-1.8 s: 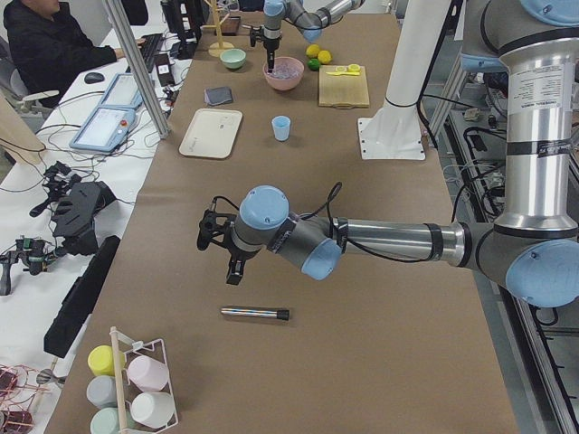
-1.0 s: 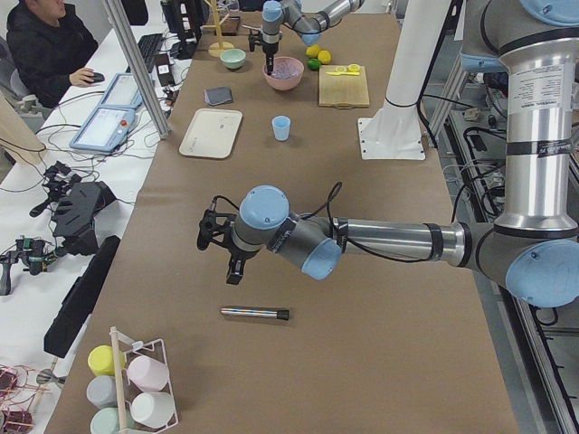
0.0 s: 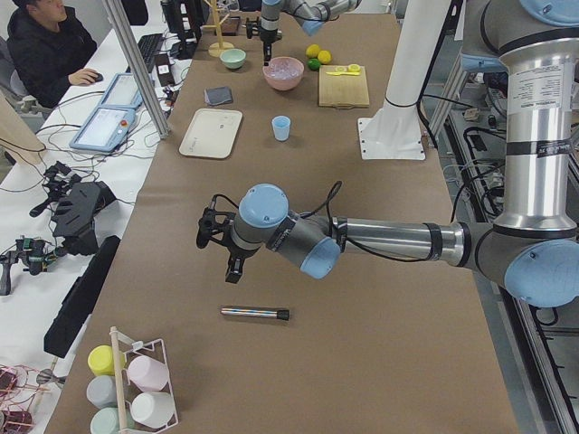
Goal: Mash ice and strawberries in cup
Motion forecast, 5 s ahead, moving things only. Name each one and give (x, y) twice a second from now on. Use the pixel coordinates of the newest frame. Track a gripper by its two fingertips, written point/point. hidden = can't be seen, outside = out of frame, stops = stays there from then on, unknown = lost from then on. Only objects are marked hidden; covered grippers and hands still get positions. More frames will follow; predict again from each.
clear ice cube: (266, 66) (267, 77) (271, 93) (275, 110) (277, 115) (280, 120) hidden hidden hidden hidden hidden
robot's right gripper: (266, 66)/(265, 63) (267, 77)/(266, 75) (270, 93)/(270, 90) (274, 110)/(274, 108) (277, 121)/(277, 118) (279, 121)/(278, 118) (278, 116)/(277, 108) (273, 93)/(272, 84) (274, 75)/(271, 66) stops

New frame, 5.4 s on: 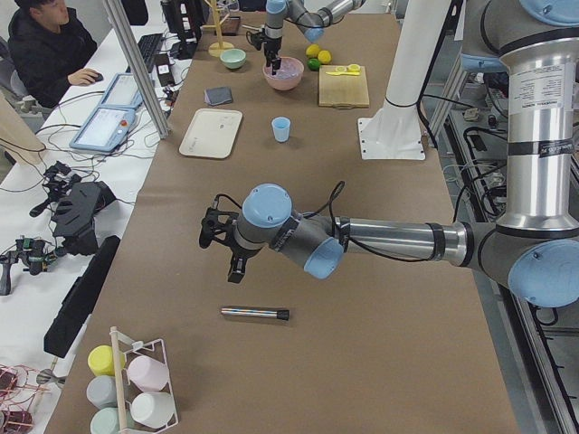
robot's right gripper: (273, 75)/(268, 67) (276, 78)/(271, 71) (279, 79)/(274, 72) (280, 77)/(276, 72) (279, 77)/(277, 74) (277, 69)/(275, 67) (275, 80)/(274, 78) (275, 100)/(275, 97) (279, 114)/(279, 111) (283, 120)/(283, 117) (284, 122)/(283, 115)

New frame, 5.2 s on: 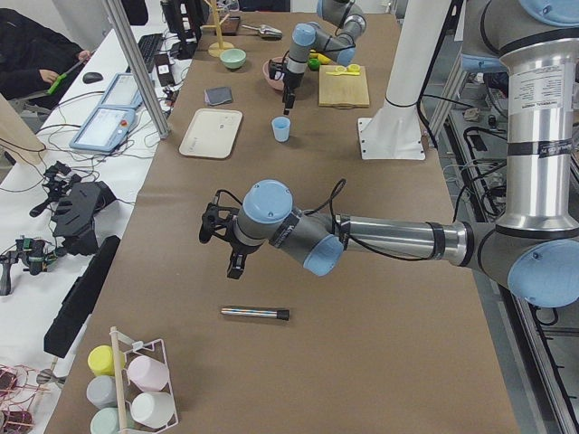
robot's left gripper: (231, 271)/(239, 239) (231, 271)/(239, 239) (232, 272)/(239, 241) (236, 276)/(243, 244) (238, 278)/(246, 246) (240, 280)/(248, 248) (240, 278)/(248, 247) stops
robot's right gripper: (285, 116)/(283, 105) (284, 93)/(281, 83) (288, 77)/(284, 67) (293, 74)/(286, 64) stops

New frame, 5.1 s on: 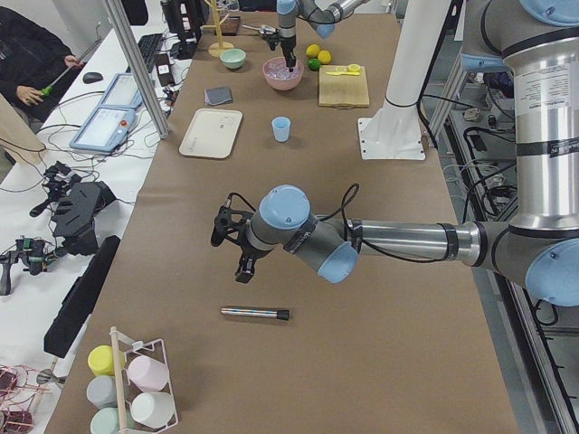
robot's left gripper: (238, 274)/(246, 242) (238, 273)/(246, 242) (238, 273)/(246, 241) (238, 272)/(246, 241) (238, 272)/(246, 240) (239, 272)/(247, 240) (239, 271)/(247, 240) (240, 270)/(249, 239) (246, 270)/(254, 238) (252, 276)/(259, 244) (253, 270)/(259, 239)
robot's right gripper: (291, 72)/(288, 68) (292, 73)/(289, 68) (293, 74)/(291, 70) (294, 74)/(292, 72) (289, 73)/(287, 70) (281, 80)/(280, 78) (279, 97)/(279, 94) (280, 116)/(280, 113) (279, 124)/(278, 121) (281, 119)/(280, 112) (275, 95)/(274, 84)

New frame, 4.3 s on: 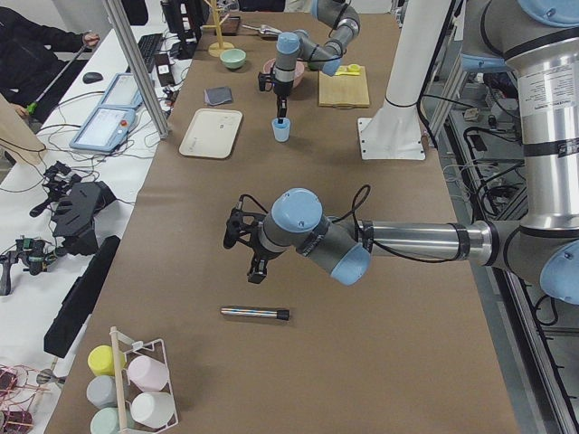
robot's left gripper: (250, 274)/(258, 242) (253, 274)/(259, 242) (257, 263)/(263, 234) (259, 240)/(265, 217) (258, 223)/(265, 203) (261, 225)/(268, 208) (263, 230)/(269, 215) (268, 230)/(272, 222) (271, 229)/(274, 223) (272, 233)/(280, 214) (278, 231)/(284, 216)
robot's right gripper: (280, 123)/(279, 120) (280, 108)/(278, 97) (270, 77)/(268, 67) (265, 51)/(262, 43) (264, 35)/(261, 27) (262, 27)/(259, 19) stops

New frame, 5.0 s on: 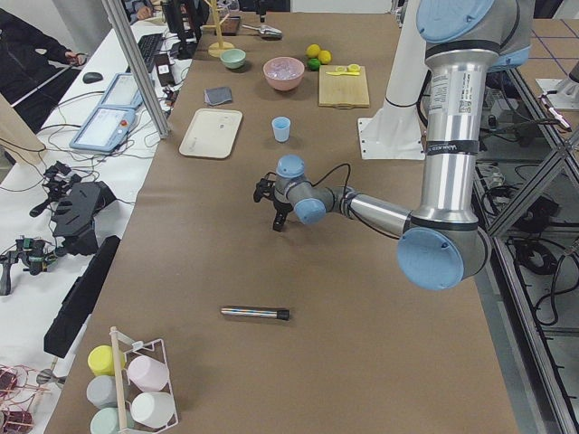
red strawberry: (279, 225) (279, 224) (279, 222) (279, 207) (278, 179) (277, 151) hidden hidden hidden hidden hidden
robot's left gripper: (277, 231)/(284, 216) (280, 230)/(285, 219) (281, 226)/(284, 220) (274, 211)/(277, 205) (267, 176)/(270, 170) (274, 153)/(276, 147) (282, 137)/(283, 131) (288, 126)/(288, 121) (286, 123)/(287, 118) (284, 124)/(285, 118) (282, 130)/(285, 114)
robot's right gripper: (262, 23)/(258, 15) (262, 23)/(258, 15) (262, 23)/(258, 15) (263, 23)/(259, 16) (264, 21)/(261, 13) (267, 13)/(264, 5) (267, 6)/outside stops

